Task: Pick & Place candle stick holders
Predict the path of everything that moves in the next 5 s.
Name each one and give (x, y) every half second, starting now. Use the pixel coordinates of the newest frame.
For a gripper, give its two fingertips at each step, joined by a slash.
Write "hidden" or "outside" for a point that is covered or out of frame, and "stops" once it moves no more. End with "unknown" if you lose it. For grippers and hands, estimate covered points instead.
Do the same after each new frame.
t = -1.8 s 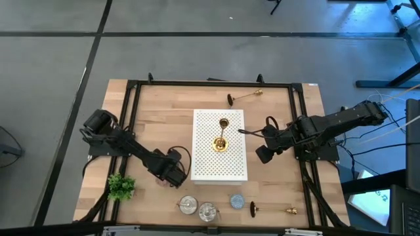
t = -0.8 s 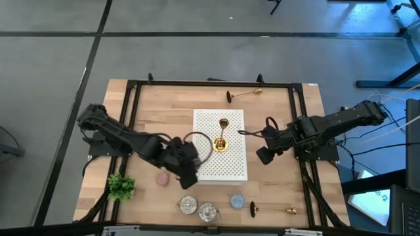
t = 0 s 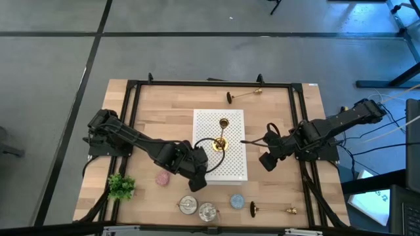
gold candlestick holder: (243, 95) (244, 96) (245, 97) (245, 99) (246, 100) (248, 102) stops
robot's left gripper: (198, 160)/(203, 173) (198, 160)/(203, 174) (201, 160)/(206, 175) (205, 160)/(210, 175) (205, 159)/(210, 174) (205, 158)/(211, 173) (210, 160)/(215, 175) (199, 160)/(205, 174) (194, 159)/(200, 171) (195, 168)/(200, 180) (202, 164)/(206, 176)

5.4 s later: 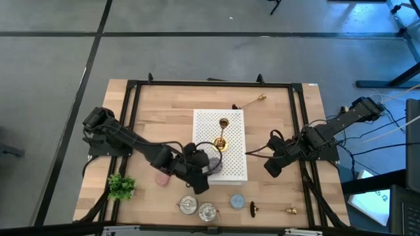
robot's left gripper: (208, 162)/(212, 174) (212, 162)/(215, 174) (210, 162)/(214, 174) (197, 157)/(202, 168) (171, 121)/(179, 130) (163, 109)/(172, 118) stops
robot's right gripper: (267, 167)/(272, 161) (267, 166)/(272, 160) (267, 165)/(272, 160) (267, 159)/(272, 154) (266, 145)/(268, 140) (265, 117)/(271, 121) (248, 101)/(254, 107) (247, 100)/(253, 106) (251, 95)/(255, 102) (253, 95)/(258, 100) (251, 92)/(257, 96)

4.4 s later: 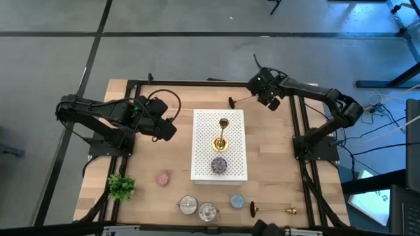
gold candlestick holder: (245, 98) (245, 98) (245, 98) (245, 98) (245, 98) (246, 100) (245, 100) (246, 89) (247, 68) (242, 57) (231, 73)
gold candlestick holder: (273, 210) (273, 210) (273, 210) (273, 210) (273, 210) (272, 207) (272, 204) stops
robot's left gripper: (163, 109)/(172, 118) (163, 108)/(172, 116) (163, 110)/(172, 118) (164, 112)/(172, 120) (164, 112)/(172, 121) (164, 113)/(172, 122) (164, 113)/(172, 122) (165, 114)/(173, 123) (165, 112)/(173, 120) (185, 96)/(187, 106) (210, 87)/(210, 94)
robot's right gripper: (253, 95)/(258, 100) (251, 92)/(256, 96) (250, 90)/(256, 94) (250, 93)/(255, 97) (249, 97)/(254, 101) (245, 100)/(249, 104) (244, 102)/(245, 102) (243, 91)/(244, 91) (248, 64)/(249, 64) (237, 51)/(237, 51) (224, 73)/(224, 72)

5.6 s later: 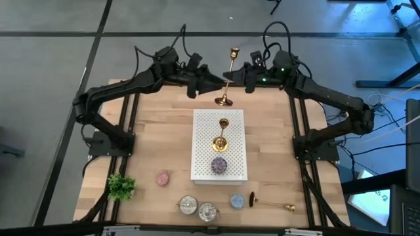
gold candlestick holder: (229, 77) (228, 77) (228, 77) (228, 77) (226, 76) (223, 74) (206, 82) (186, 95) (185, 111) (193, 127) (199, 138)
robot's left gripper: (224, 82)/(222, 87) (225, 80)/(225, 85) (227, 82)/(227, 87) (230, 84)/(230, 89) (230, 87)/(230, 89) (228, 85)/(228, 86) (207, 79)/(207, 79) (190, 106)/(190, 106) (189, 115)/(189, 116) (199, 134)/(199, 134) (202, 139)/(202, 140)
robot's right gripper: (223, 74)/(223, 73) (223, 74)/(223, 74) (223, 74)/(223, 74) (223, 74)/(223, 74) (222, 75)/(222, 75) (222, 81)/(221, 79) (237, 81)/(235, 77) (257, 92)/(255, 86) (267, 102)/(264, 96) (273, 105)/(271, 98) (272, 108)/(270, 101)

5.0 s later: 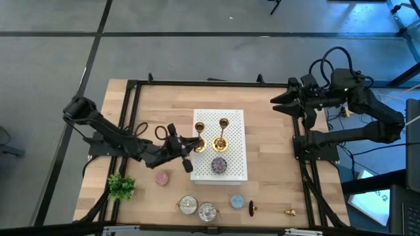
robot's left gripper: (202, 139)/(202, 140) (202, 139)/(202, 139) (204, 137)/(204, 138) (204, 139)/(204, 139) (205, 137)/(206, 138) (205, 138)/(206, 140) (205, 139)/(206, 141) (200, 133)/(205, 139) (198, 135)/(203, 142) (179, 138)/(183, 143) (167, 124)/(170, 126)
robot's right gripper: (272, 108)/(270, 101) (272, 108)/(270, 101) (271, 106)/(270, 100) (271, 106)/(270, 99) (271, 106)/(269, 100) (271, 107)/(269, 100) (271, 107)/(269, 101) (270, 108)/(269, 101) (270, 108)/(269, 101) (269, 107)/(268, 102) (261, 124)/(264, 122)

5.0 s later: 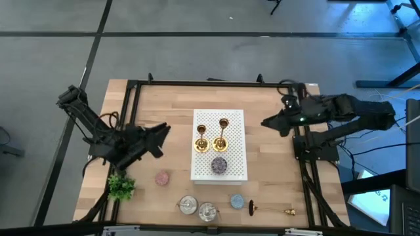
robot's left gripper: (167, 124)/(170, 126) (160, 112)/(165, 114) (156, 107)/(161, 111) (156, 107)/(161, 112) (157, 109)/(162, 113) (169, 124)/(172, 126) (161, 109)/(164, 110) (142, 95)/(144, 98) (145, 100)/(147, 103) (146, 102)/(148, 106) (146, 104)/(148, 107)
robot's right gripper: (261, 124)/(264, 122) (249, 155)/(254, 155) (265, 207)/(272, 209) (267, 208)/(274, 209) (290, 209)/(297, 206) (290, 227)/(294, 221) (281, 221)/(288, 220) outside (262, 219)/(270, 220) (264, 213)/(272, 213) (263, 210)/(270, 210)

